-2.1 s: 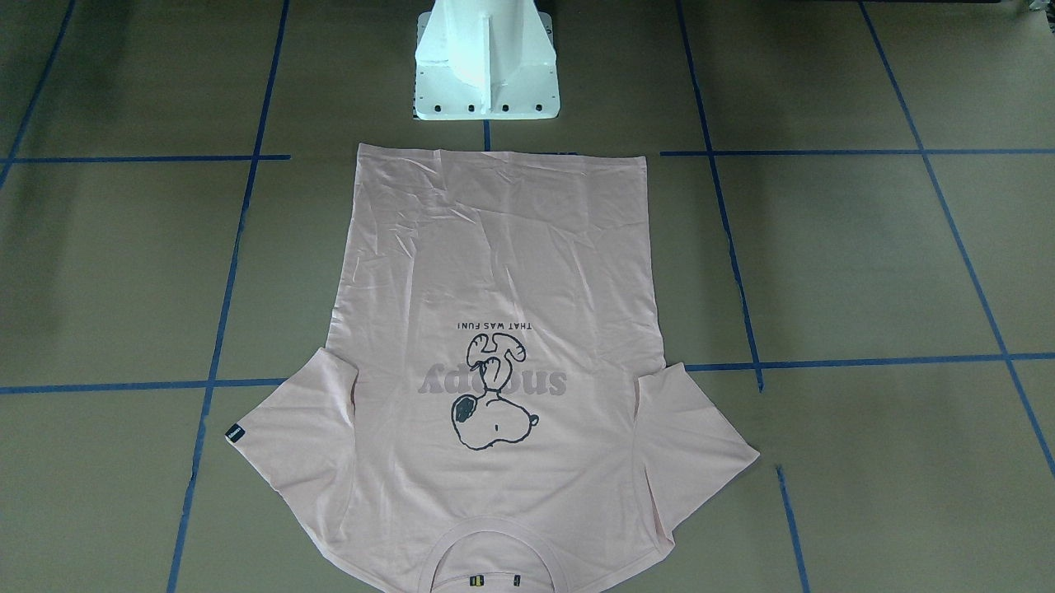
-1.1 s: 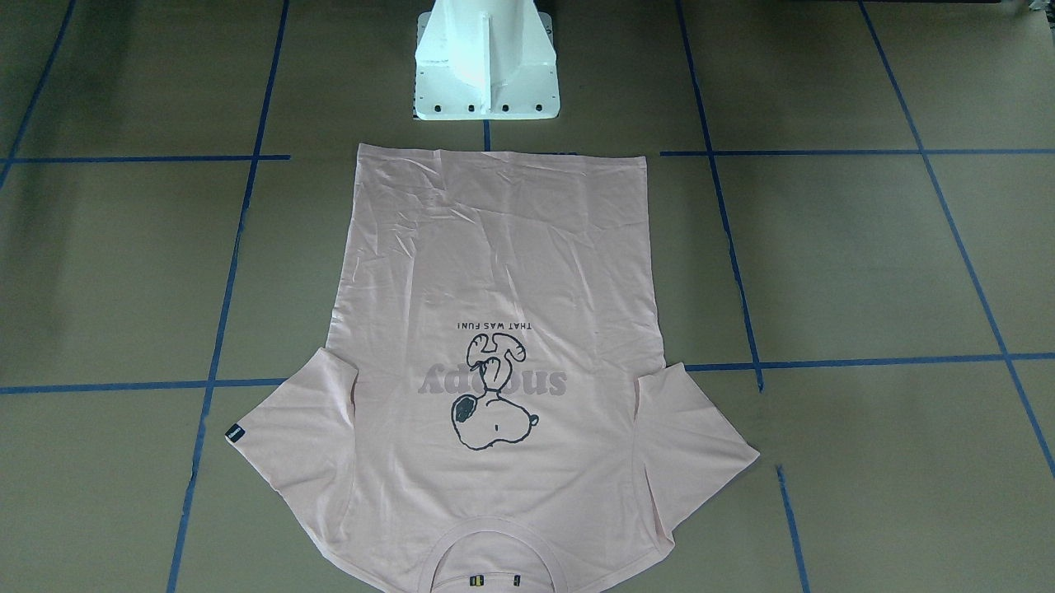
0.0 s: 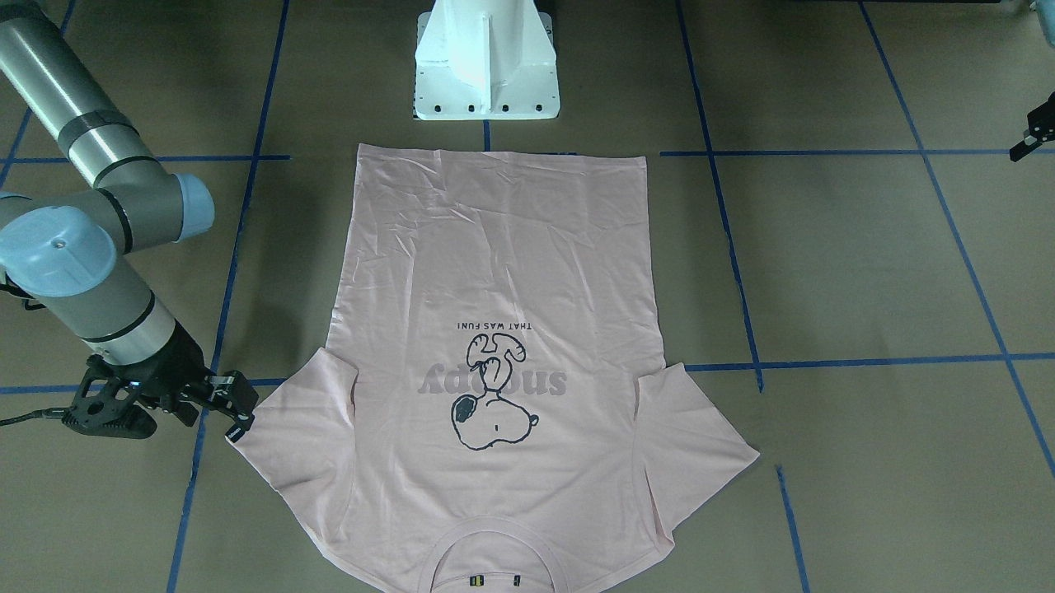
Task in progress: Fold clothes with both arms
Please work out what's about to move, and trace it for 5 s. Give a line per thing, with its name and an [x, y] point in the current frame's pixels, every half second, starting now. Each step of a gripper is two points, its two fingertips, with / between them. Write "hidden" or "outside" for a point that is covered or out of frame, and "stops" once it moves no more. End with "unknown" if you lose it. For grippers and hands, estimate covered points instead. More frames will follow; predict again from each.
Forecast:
robot's left gripper: outside/[1014, 161] outside/[1010, 157] outside/[1009, 156] outside/[1006, 153] [1052, 177]/[1001, 146] [1049, 169]/[998, 137] [1049, 170]/[997, 138] [1002, 219]/[945, 192] [864, 356]/[803, 344] [803, 449]/[751, 443] [777, 460]/[739, 455]
robot's right gripper: [246, 425]/[190, 423] [256, 445]/[212, 439] [261, 446]/[222, 440] [250, 446]/[238, 445] [276, 440]/[275, 440] [354, 441]/[353, 441] [392, 454]/[386, 453] [420, 439]/[376, 433] [385, 361]/[328, 360] [368, 334]/[312, 335] [364, 333]/[309, 334]

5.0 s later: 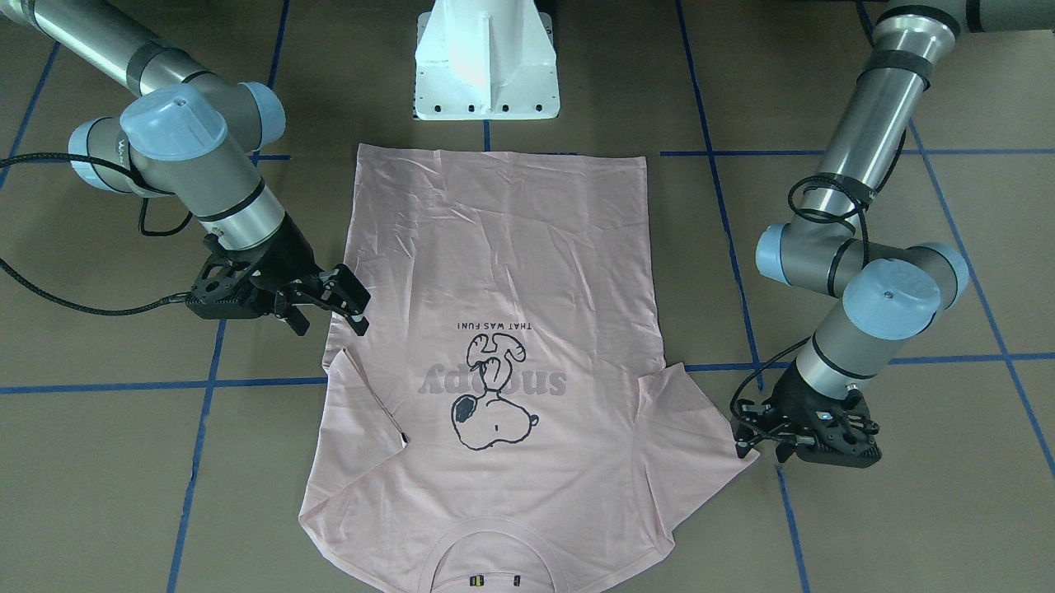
robot's left gripper: [779, 460]/[739, 455] [752, 458]/[748, 457] [691, 451]/[691, 451] [610, 438]/[610, 438] [597, 466]/[596, 466] [593, 385]/[555, 377] [599, 341]/[561, 330] [593, 321]/[555, 311] [592, 295]/[555, 283] stops
robot's right gripper: [364, 334]/[309, 334] [366, 333]/[310, 333] [369, 332]/[314, 333] [371, 332]/[316, 333] [373, 332]/[318, 332] [401, 290]/[350, 289] [421, 190]/[380, 181] [401, 167]/[367, 152] [386, 165]/[353, 148] [381, 164]/[351, 148] [376, 153]/[366, 148]

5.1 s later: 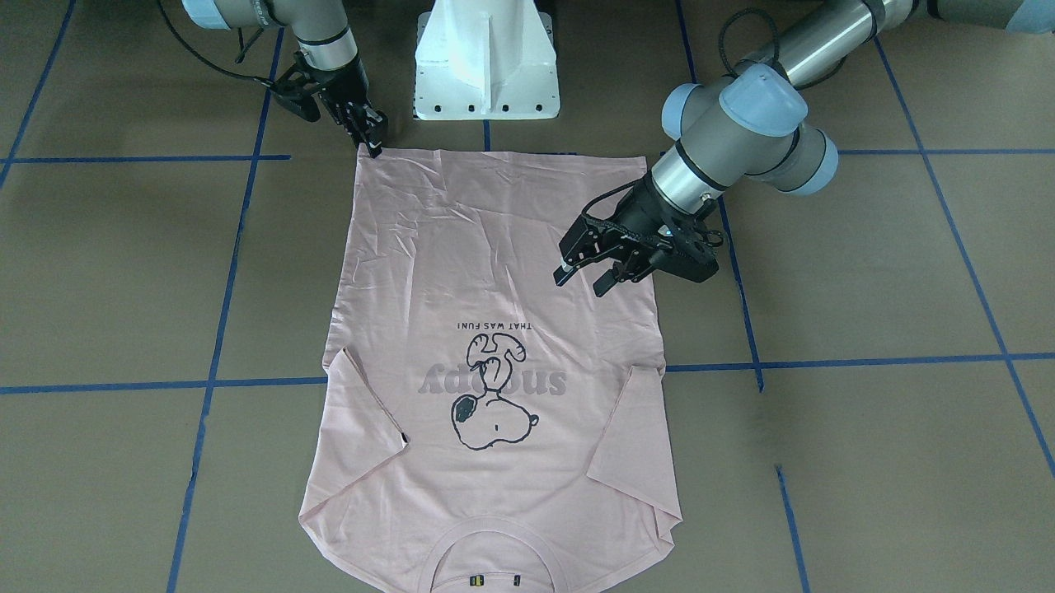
pink Snoopy T-shirt: [495, 381] [495, 381] [495, 378] [494, 375] [494, 373] [493, 371] [492, 368] [492, 365] [488, 352] [477, 322] [473, 332]
robot's left gripper: [593, 294]/[557, 282] [581, 261]/[547, 254] [626, 188]/[593, 188] [663, 169]/[630, 176] [664, 171]/[634, 179] [656, 165]/[632, 171] [651, 162]/[632, 167] [636, 158]/[636, 158] [613, 117]/[612, 117] [599, 75]/[598, 75] [603, 121]/[602, 121]
robot's right gripper: [374, 151]/[369, 148] [368, 141]/[368, 141] [371, 127]/[371, 127] [376, 117]/[376, 117] [379, 114]/[379, 114] [380, 113]/[379, 113] [380, 113]/[380, 113] [380, 113]/[380, 113] [370, 85]/[370, 85] [336, 67]/[336, 66] [333, 140]/[333, 140]

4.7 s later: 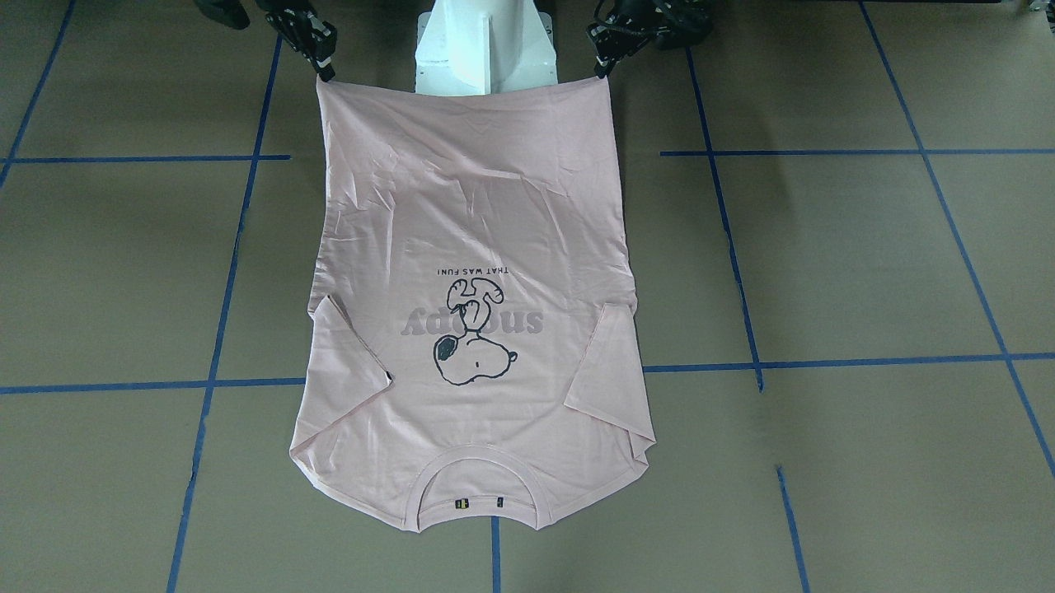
pink Snoopy T-shirt: [473, 311] [473, 343] [472, 370] [470, 383] [467, 397] [465, 409] stops
robot's left gripper: [600, 80]/[599, 80] [597, 162]/[596, 162] [631, 268]/[630, 268] [655, 371]/[654, 371] [644, 415]/[643, 415] [644, 424]/[643, 424] [647, 423]/[644, 425] [643, 409]/[633, 412] [628, 358]/[616, 360] [618, 348]/[606, 350] [616, 346]/[605, 349]
robot's right gripper: [329, 80]/[329, 80] [349, 197]/[349, 196] [320, 316]/[319, 316] [300, 414]/[300, 414] [297, 459]/[297, 458] [286, 477]/[285, 477] [305, 475]/[304, 475] [335, 453]/[298, 437] [323, 334]/[277, 319] [329, 312]/[292, 296] [321, 310]/[289, 295]

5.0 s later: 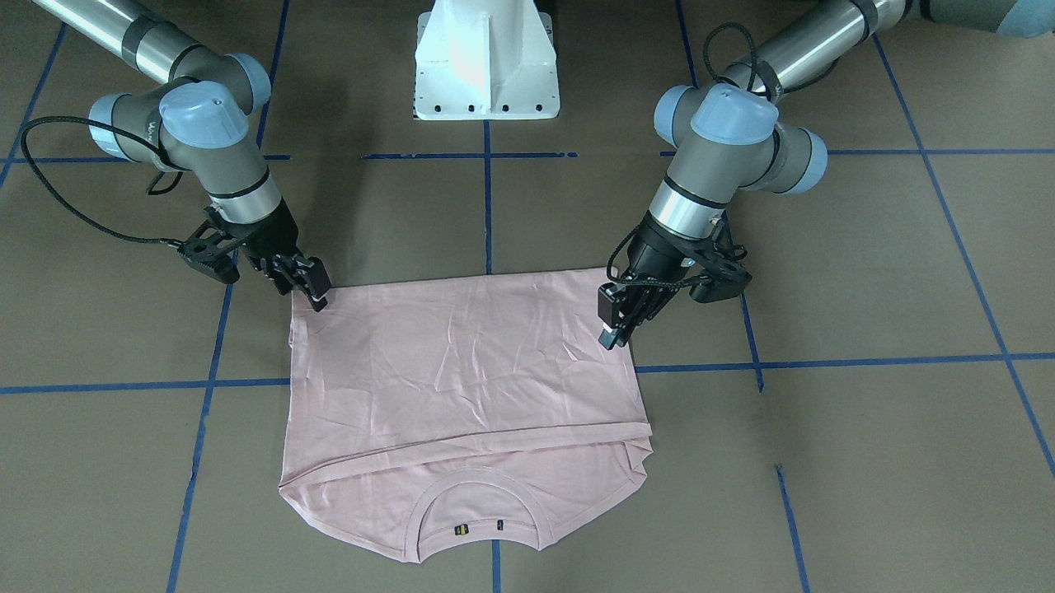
pink Snoopy T-shirt: [465, 409] [455, 390] [446, 371] [428, 326] [407, 271] [402, 257] [402, 257] [402, 257] [402, 257] [402, 257] [424, 284]
robot's left gripper: [616, 346]/[605, 349] [616, 346]/[604, 349] [614, 345]/[602, 348] [609, 343]/[597, 345] [585, 316]/[573, 318] [567, 240]/[554, 242] [586, 233]/[568, 240] [595, 239]/[574, 248] [594, 239]/[575, 247] [584, 249]/[583, 249] [625, 323]/[625, 323]
robot's right gripper: [321, 310]/[289, 296] [311, 305]/[300, 299] [314, 252]/[313, 252] [343, 110]/[342, 110] [359, 78]/[353, 77] [367, 128]/[331, 123] [365, 188]/[324, 181] [367, 197]/[326, 190] stops

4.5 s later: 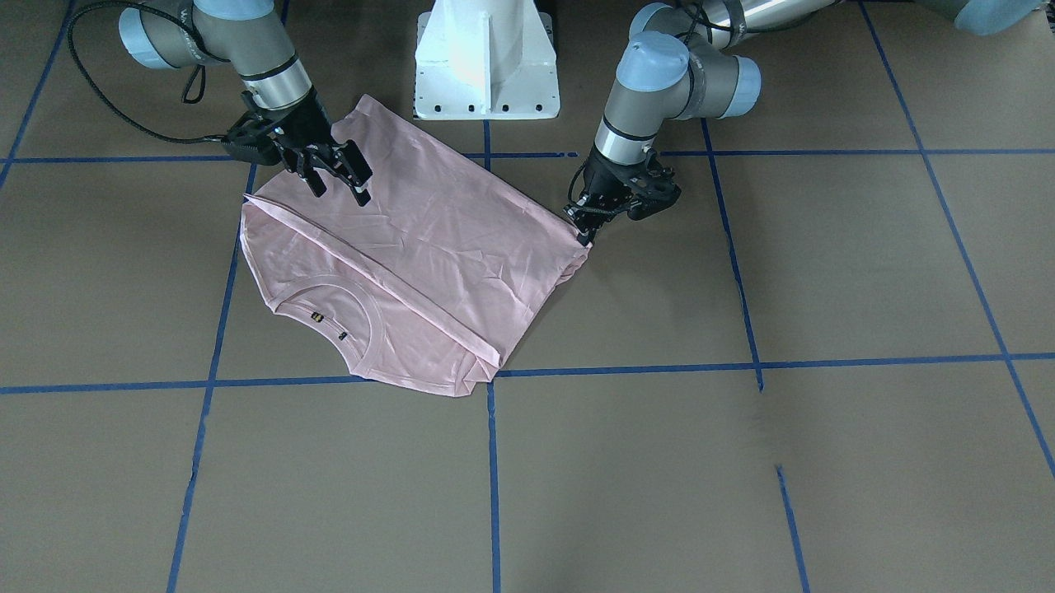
pink Snoopy T-shirt: [402, 257] [425, 287] [449, 316] [468, 341] stops
robot's left gripper: [585, 251]/[585, 251] [627, 334]/[626, 334] [598, 451]/[597, 451] [574, 480]/[574, 480] [578, 462]/[563, 468] [591, 444]/[572, 451] [590, 443]/[571, 450] [588, 442]/[569, 449] [586, 440]/[567, 447] [580, 436]/[561, 443] [578, 348]/[559, 353]
robot's right gripper: [366, 206]/[325, 198] [371, 205]/[330, 197] [383, 200]/[341, 193] [402, 197]/[360, 192] [438, 197]/[395, 187] [442, 198]/[408, 184] [443, 200]/[413, 187] [442, 199]/[416, 187] [428, 198]/[420, 195] [424, 197]/[423, 197] [426, 183]/[425, 182]

